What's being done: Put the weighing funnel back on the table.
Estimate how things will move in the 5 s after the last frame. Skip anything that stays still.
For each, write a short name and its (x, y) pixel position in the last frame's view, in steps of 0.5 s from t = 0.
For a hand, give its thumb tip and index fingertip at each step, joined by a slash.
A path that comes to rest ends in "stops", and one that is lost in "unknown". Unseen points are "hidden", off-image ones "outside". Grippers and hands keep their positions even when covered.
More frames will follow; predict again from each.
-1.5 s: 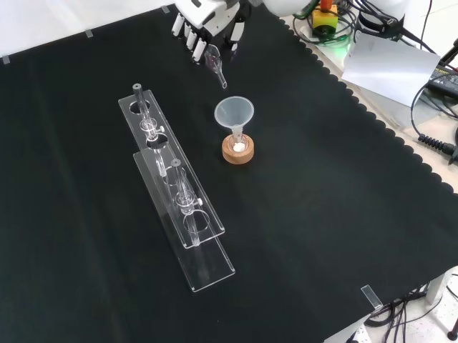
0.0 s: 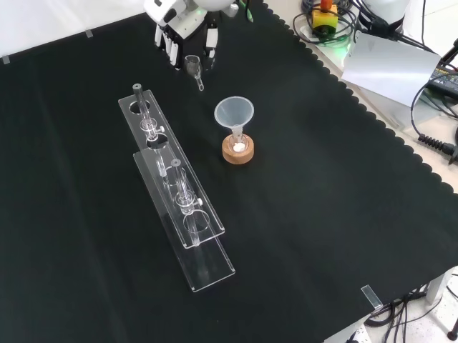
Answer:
glass weighing funnel: (194, 69) (193, 82) (191, 95) (192, 103) (192, 110) (192, 115) (192, 120) stops
white robot hand: (209, 67)/(179, 69) (207, 80)/(178, 81) (204, 94)/(178, 94) (205, 102)/(178, 102) (205, 109)/(179, 109) (204, 114)/(178, 114) (205, 118)/(179, 118) (206, 121)/(180, 121) (207, 119)/(175, 119) (210, 115)/(170, 115) (212, 97)/(170, 95)

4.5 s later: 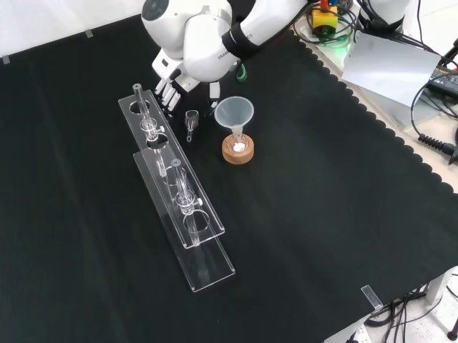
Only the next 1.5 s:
white robot hand: (210, 115)/(170, 115) (212, 97)/(170, 95) (213, 78)/(169, 75) (215, 60)/(169, 55)

